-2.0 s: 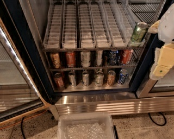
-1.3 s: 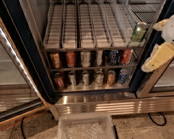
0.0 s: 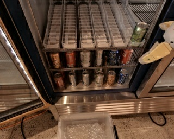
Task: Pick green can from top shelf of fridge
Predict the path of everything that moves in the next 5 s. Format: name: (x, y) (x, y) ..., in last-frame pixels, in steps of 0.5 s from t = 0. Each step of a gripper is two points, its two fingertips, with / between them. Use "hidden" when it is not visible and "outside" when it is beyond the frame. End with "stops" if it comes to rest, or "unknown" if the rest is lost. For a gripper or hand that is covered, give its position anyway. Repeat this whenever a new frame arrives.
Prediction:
robot gripper: (139, 61)/(159, 26) (138, 60)/(158, 28) (136, 60)/(157, 31) (135, 58)/(155, 33) (133, 58)/(154, 34) (132, 57)/(154, 35) (130, 55)/(152, 36) (130, 52)/(148, 37) (130, 51)/(146, 38) (130, 49)/(144, 38) (128, 46)/(141, 36)

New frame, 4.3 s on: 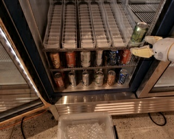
green can: (139, 33) (138, 32) (137, 32) (137, 32) (137, 32) (137, 32) (136, 31) (136, 29) stops
robot gripper: (131, 50)/(145, 38) (129, 47)/(142, 36) (128, 44)/(143, 34) (129, 42)/(144, 33) (130, 42)/(144, 33) (130, 41)/(143, 33) (129, 40)/(143, 31) (129, 35)/(141, 29) (129, 35)/(142, 28) (128, 36)/(143, 27) (126, 37)/(143, 27)

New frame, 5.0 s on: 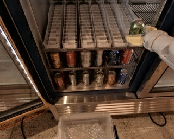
green can: (136, 29) (136, 28) (136, 27) (135, 27) (135, 27) (135, 27) (135, 27) (137, 22) (138, 18) (148, 24) (154, 31)
robot gripper: (126, 37)/(143, 27) (125, 32)/(142, 25) (124, 30)/(142, 23) (123, 29)/(141, 21) (125, 29)/(141, 21) (126, 28)/(140, 21) (126, 27)/(140, 21) (129, 20)/(144, 16) (129, 14)/(145, 12) (137, 22)/(154, 15) (142, 31)/(160, 21)

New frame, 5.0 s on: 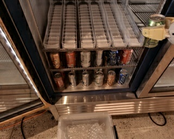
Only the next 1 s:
green can: (154, 31) (158, 37) (161, 43)
robot gripper: (142, 31)/(160, 21) (146, 38)/(165, 26) (150, 46)/(168, 33)

